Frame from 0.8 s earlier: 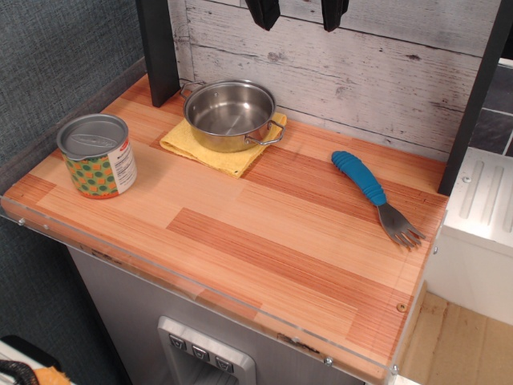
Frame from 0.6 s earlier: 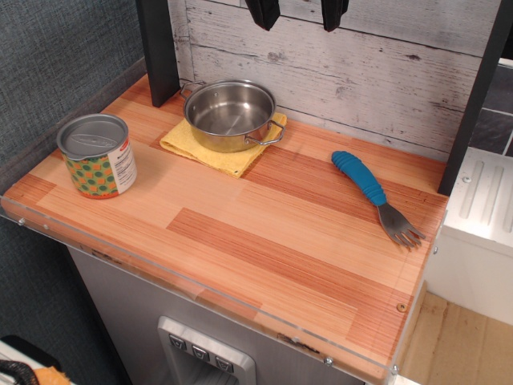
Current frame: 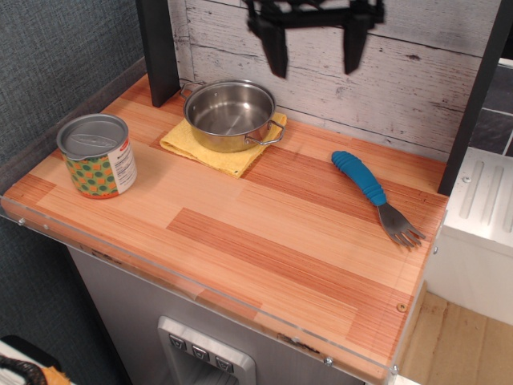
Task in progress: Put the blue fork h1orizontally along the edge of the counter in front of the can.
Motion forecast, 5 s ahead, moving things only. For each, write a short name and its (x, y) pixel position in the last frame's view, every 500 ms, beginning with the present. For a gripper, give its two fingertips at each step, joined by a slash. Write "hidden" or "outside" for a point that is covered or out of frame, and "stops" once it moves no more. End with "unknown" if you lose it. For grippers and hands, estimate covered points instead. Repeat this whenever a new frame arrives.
blue-handled fork: (377, 198) (377, 198) (377, 198) (377, 198) (379, 197) (380, 197) (371, 180) (336, 167) (260, 181) (200, 196) (163, 209)
black robot gripper: (281, 77)/(350, 74) (333, 125)/(397, 121) (350, 160)/(409, 154) (353, 186)/(408, 180) (354, 194)/(398, 188) (355, 197)/(386, 191) (349, 180)/(378, 174) (315, 169)/(344, 161) (237, 185)/(266, 172) (178, 204)/(205, 187) (147, 223)/(170, 203)

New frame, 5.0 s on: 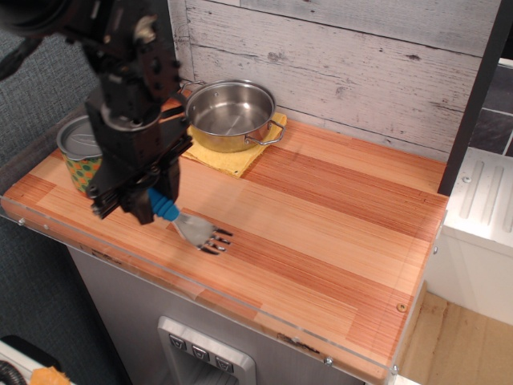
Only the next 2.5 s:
blue-handled fork: (163, 209) (145, 225) (138, 228) stops
black robot gripper: (147, 223)/(170, 203) (131, 242)/(152, 220) (120, 245)/(141, 221) (110, 234)/(149, 201) (122, 162)/(178, 137) (142, 97)/(204, 82)

